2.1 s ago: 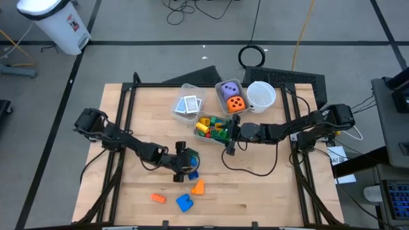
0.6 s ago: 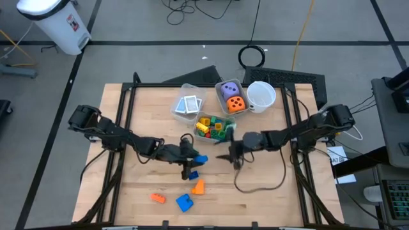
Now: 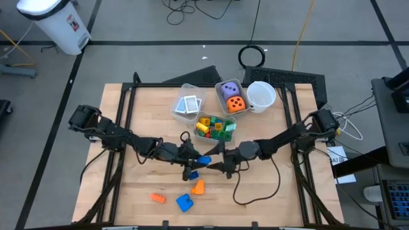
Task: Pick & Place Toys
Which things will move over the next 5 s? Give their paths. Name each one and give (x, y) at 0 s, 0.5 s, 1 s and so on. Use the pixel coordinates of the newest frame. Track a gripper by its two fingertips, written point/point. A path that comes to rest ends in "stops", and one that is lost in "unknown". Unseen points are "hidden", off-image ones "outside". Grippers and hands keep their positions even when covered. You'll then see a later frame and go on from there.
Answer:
blue rectangular block: (203, 160) (203, 162) (200, 157) (201, 152) (205, 149) (208, 146) (214, 138) (217, 132) stops
robot's left gripper: (206, 159)/(207, 165) (206, 160)/(206, 166) (205, 158)/(204, 164) (201, 149)/(202, 157) (201, 149)/(203, 157) (196, 141)/(198, 150) (194, 139)/(197, 148) (194, 136)/(197, 144) (190, 142)/(193, 150) (194, 144)/(195, 153) (191, 142)/(190, 154)
robot's right gripper: (206, 166)/(204, 155) (201, 165)/(200, 159) (201, 164)/(200, 159) (201, 155)/(201, 151) (202, 155)/(202, 150) (205, 149)/(205, 144) (216, 132)/(218, 128) (215, 134)/(218, 124) (213, 138)/(216, 125) (213, 138)/(216, 126) (214, 141)/(215, 129)

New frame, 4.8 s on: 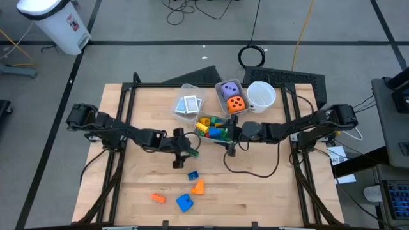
green block: (193, 153) (193, 153) (196, 150) (201, 149) (205, 151) (205, 150) (205, 151) (207, 148) (211, 142) (213, 135) (210, 131)
robot's left gripper: (191, 144)/(191, 156) (192, 146)/(190, 156) (192, 149)/(191, 156) (203, 145)/(204, 151) (206, 148)/(206, 154) (206, 148)/(206, 154) (206, 147)/(206, 154) (206, 144)/(207, 156) (206, 143)/(208, 155) (201, 137)/(203, 150) (201, 137)/(204, 149)
robot's right gripper: (214, 140)/(215, 128) (215, 142)/(216, 129) (215, 142)/(216, 129) (214, 148)/(215, 135) (210, 155)/(209, 142) (205, 156)/(205, 144) (205, 153)/(205, 147) (208, 150)/(208, 145) (213, 141)/(214, 137) (215, 137)/(216, 132) (211, 131)/(213, 126)

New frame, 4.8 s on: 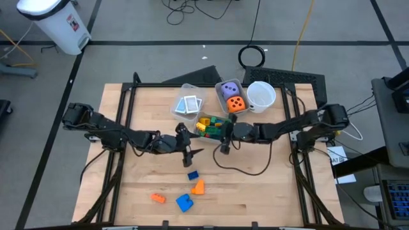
green block: (212, 130) (206, 132) (201, 133) stops
red-orange flat block: (158, 198) (158, 198) (158, 198) (158, 198) (158, 198) (161, 200) (167, 193) (172, 180) (186, 162) (202, 147) (207, 142)
robot's left gripper: (201, 137)/(204, 149) (201, 137)/(204, 149) (189, 181)/(186, 194) (154, 193)/(152, 205) (152, 191)/(152, 200) (156, 194)/(156, 202) (162, 189)/(162, 196) (168, 179)/(169, 182) (186, 163)/(187, 166) (203, 144)/(204, 147) (206, 141)/(207, 144)
robot's right gripper: (212, 133)/(213, 128) (210, 135)/(213, 125) (210, 144)/(212, 131) (210, 144)/(212, 132) (210, 144)/(212, 132) (210, 144)/(212, 132) (210, 144)/(212, 132) (210, 144)/(212, 132) (210, 144)/(212, 132) (209, 150)/(210, 137) (203, 149)/(205, 137)

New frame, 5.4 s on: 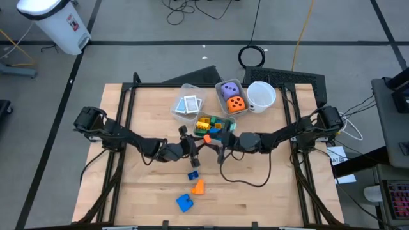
red-orange flat block: (207, 139) (212, 134) (224, 125) (225, 122) (223, 121) stops
small dark blue block: (193, 175) (193, 175) (193, 175) (193, 175) (193, 175) (193, 175) (194, 175) (194, 173) (202, 161) (208, 151) (209, 148)
robot's left gripper: (206, 139)/(207, 143) (205, 138)/(208, 146) (205, 138)/(209, 147) (205, 137)/(210, 147) (209, 151)/(211, 161) (197, 169)/(199, 182) (193, 170)/(196, 183) (194, 173)/(195, 180) (205, 154)/(206, 161) (212, 143)/(213, 149) (212, 142)/(212, 148)
robot's right gripper: (203, 141)/(205, 134) (206, 139)/(208, 134) (224, 126)/(226, 122) (223, 128)/(225, 122) (220, 134)/(224, 122) (220, 136)/(224, 123) (220, 136)/(224, 123) (220, 135)/(224, 123) (218, 140)/(221, 128) (216, 148)/(217, 138) (210, 149)/(210, 139)

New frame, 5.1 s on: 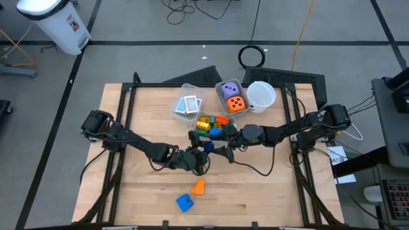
small dark blue block: (209, 147) (210, 146) (216, 135) (221, 126) (225, 126) stops
large blue block: (185, 203) (185, 203) (185, 203) (185, 203) (185, 203) (185, 203) (185, 203) (185, 203) (187, 202) (192, 200) (196, 200)
robot's left gripper: (212, 142)/(212, 148) (212, 140)/(214, 148) (212, 142)/(215, 152) (213, 146)/(216, 158) (211, 150)/(213, 161) (206, 178)/(203, 190) (186, 199)/(180, 210) (180, 192)/(177, 204) (183, 190)/(182, 201) (186, 185)/(186, 195) (193, 185)/(193, 190)
robot's right gripper: (210, 149)/(210, 139) (210, 146)/(210, 141) (213, 141)/(213, 140) (223, 124)/(223, 124) (225, 127)/(226, 123) (224, 132)/(227, 122) stops

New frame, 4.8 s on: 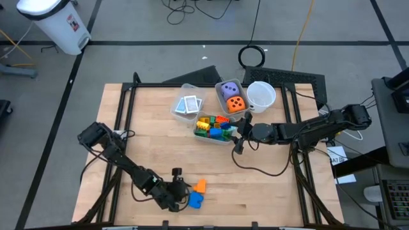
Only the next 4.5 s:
large blue block: (196, 200) (196, 200) (196, 200) (196, 200) (197, 201) (185, 194) (181, 190) (181, 189) (180, 186) (185, 184)
robot's left gripper: (191, 187)/(191, 194) (193, 190)/(193, 191) (199, 180)/(199, 184) (204, 184)/(203, 190) (198, 201)/(196, 204) (185, 190)/(185, 190) (186, 179)/(186, 183) (175, 196)/(174, 205) (169, 186)/(170, 192) (167, 178)/(168, 179)

